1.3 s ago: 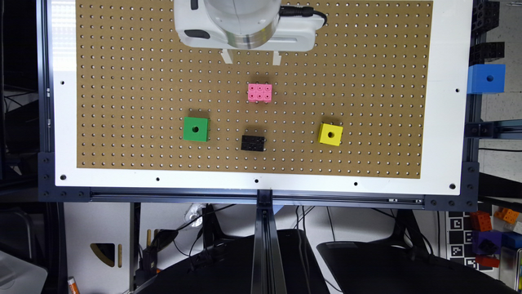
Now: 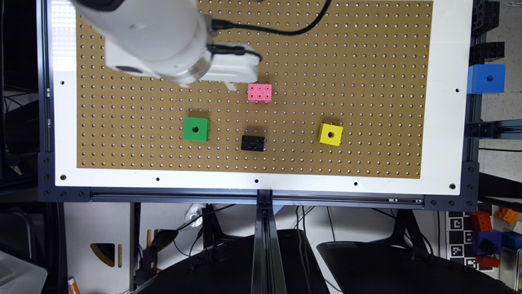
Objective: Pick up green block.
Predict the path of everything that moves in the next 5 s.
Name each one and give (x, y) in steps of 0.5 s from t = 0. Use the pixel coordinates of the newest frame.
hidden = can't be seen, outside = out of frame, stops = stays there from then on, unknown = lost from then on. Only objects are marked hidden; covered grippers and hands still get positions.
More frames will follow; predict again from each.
gripper: (205, 84) (168, 109) (171, 111) (177, 111) (185, 115) (186, 123) (193, 128) stops

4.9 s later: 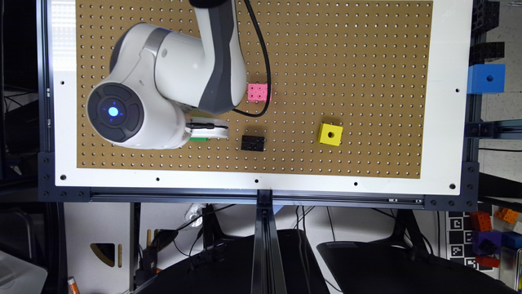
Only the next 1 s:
green block: (196, 129) (188, 127) (182, 125)
gripper: (195, 132) (188, 130) (181, 128)

